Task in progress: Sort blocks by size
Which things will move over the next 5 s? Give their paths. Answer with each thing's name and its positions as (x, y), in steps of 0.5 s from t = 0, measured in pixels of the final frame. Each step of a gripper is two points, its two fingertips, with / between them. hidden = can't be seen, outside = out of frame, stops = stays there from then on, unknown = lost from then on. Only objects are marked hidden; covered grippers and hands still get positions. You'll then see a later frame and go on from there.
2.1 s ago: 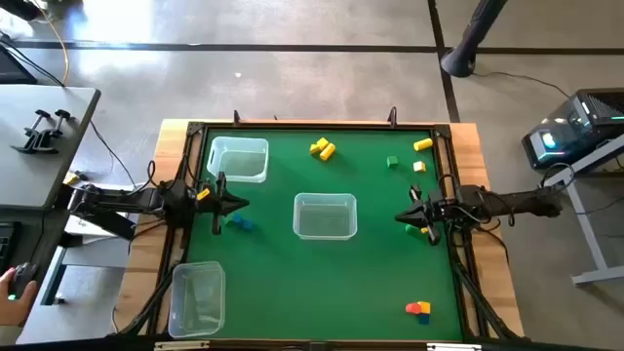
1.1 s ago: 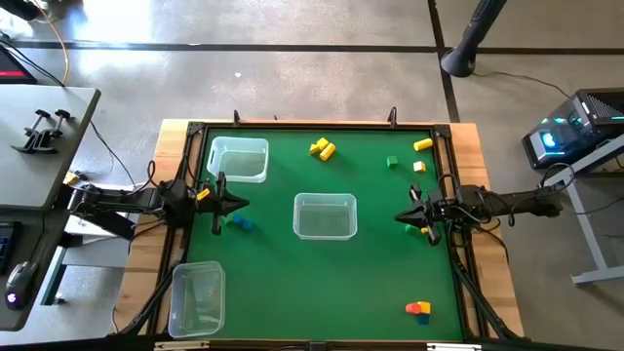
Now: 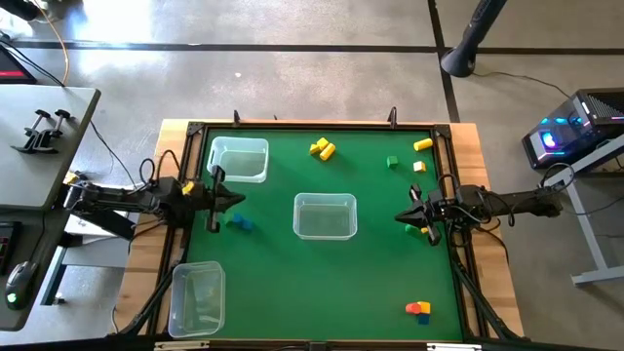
blue rounded block: (237, 218) (237, 218) (237, 218) hidden hidden hidden hidden hidden hidden hidden (215, 277)
robot's left gripper: (246, 198)/(246, 198) (247, 205)/(247, 205) (233, 221)/(235, 228) (232, 209)/(238, 222) (235, 212)/(241, 224) (236, 215)/(239, 221) (228, 239)/(229, 245) (193, 286)/(195, 292) (208, 282)/(209, 289) (214, 270)/(216, 281) (215, 272)/(218, 286)

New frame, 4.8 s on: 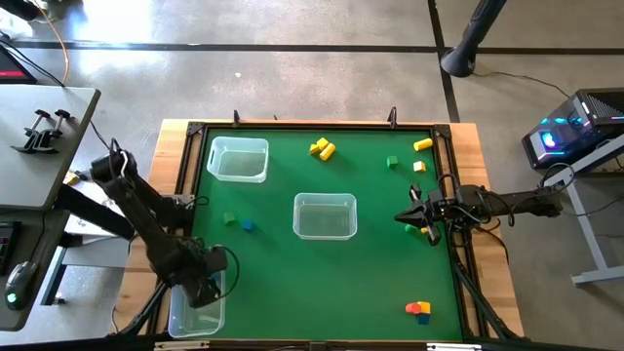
robot's left gripper: (210, 268)/(213, 282) (238, 261)/(238, 278) (291, 236)/(289, 252) (311, 151)/(317, 163) (313, 138)/(319, 149) (307, 137)/(314, 149) (312, 141)/(316, 151) (312, 147)/(314, 153) (313, 149)/(314, 152) (307, 139)/(308, 141) (284, 131)/(285, 133)

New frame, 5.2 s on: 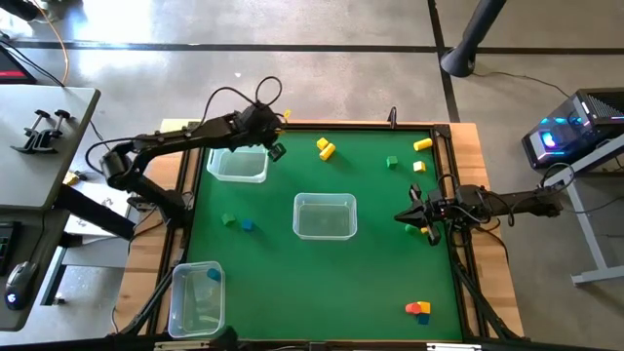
robot's left gripper: (275, 132)/(276, 133) (247, 142)/(249, 144) (251, 154)/(254, 157) (251, 150)/(257, 157) (279, 149)/(285, 156) (293, 167)/(296, 177) (318, 171)/(321, 181) (328, 176)/(331, 186) (329, 176)/(331, 187) (329, 186)/(330, 197) (327, 190)/(329, 201)
robot's right gripper: (395, 218)/(395, 218) (395, 218)/(395, 218) (395, 218)/(395, 218) (395, 218)/(395, 218) (395, 218)/(395, 218) (395, 218)/(395, 218) (397, 215)/(397, 215) (409, 172)/(409, 172) (399, 158)/(399, 158) (394, 157)/(397, 153) (387, 165)/(397, 156)

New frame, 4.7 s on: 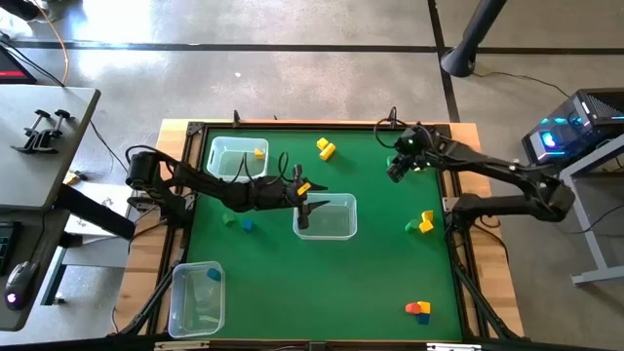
green cube: (392, 162) (392, 162) (392, 162) hidden hidden hidden hidden hidden (330, 216) stops
robot's right gripper: (391, 163)/(398, 157) (390, 163)/(401, 156) (386, 166)/(396, 159) (382, 166)/(387, 161) (351, 173)/(355, 167) (328, 210)/(329, 203) (321, 221)/(321, 211) (323, 221)/(322, 210) (345, 223)/(346, 212) (371, 223)/(374, 212) (386, 229)/(390, 218)

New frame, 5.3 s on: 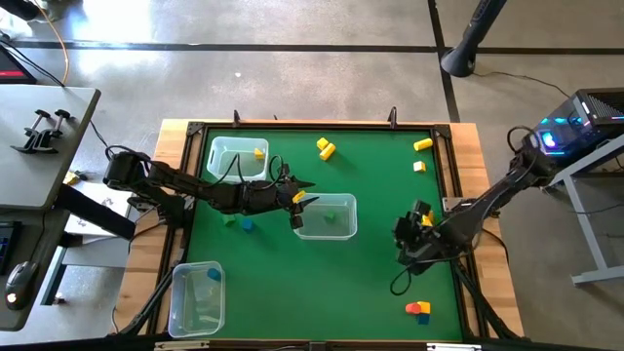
robot's right gripper: (393, 233)/(397, 222) (397, 234)/(401, 222) (393, 221)/(398, 210) (406, 198)/(414, 189) (416, 200)/(423, 192) (424, 207)/(430, 198) (428, 208)/(432, 199) (431, 216)/(436, 207) (425, 215)/(432, 202) (427, 218)/(435, 205) (428, 220)/(433, 211)

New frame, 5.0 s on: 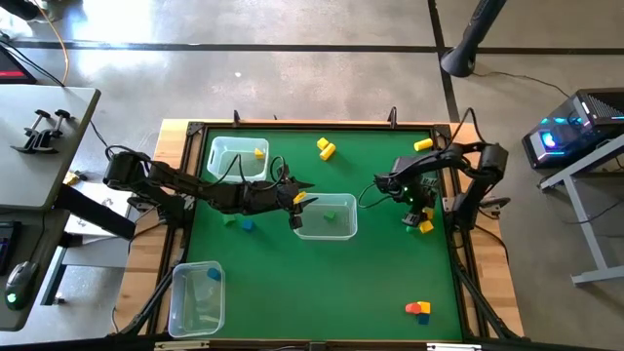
yellow cube: (427, 213) hidden hidden hidden (381, 185) (367, 193) (352, 200) (352, 202) (352, 203) (345, 200) (322, 179)
robot's left gripper: (315, 187)/(318, 198) (315, 187)/(318, 198) (315, 187)/(318, 198) (315, 187)/(318, 198) (316, 187)/(318, 198) (332, 200)/(332, 211) (349, 202)/(348, 217) (355, 194)/(356, 210) (356, 199)/(356, 208) (354, 201)/(355, 209) (306, 161)/(310, 168)
robot's right gripper: (428, 220)/(433, 211) (427, 208)/(429, 205) (411, 190)/(411, 190) (406, 190)/(406, 190) (387, 187)/(387, 187) (361, 196)/(361, 196) (357, 204)/(357, 204) (357, 206)/(357, 206) (357, 206)/(357, 206) (358, 208)/(357, 206) (358, 207)/(359, 198)

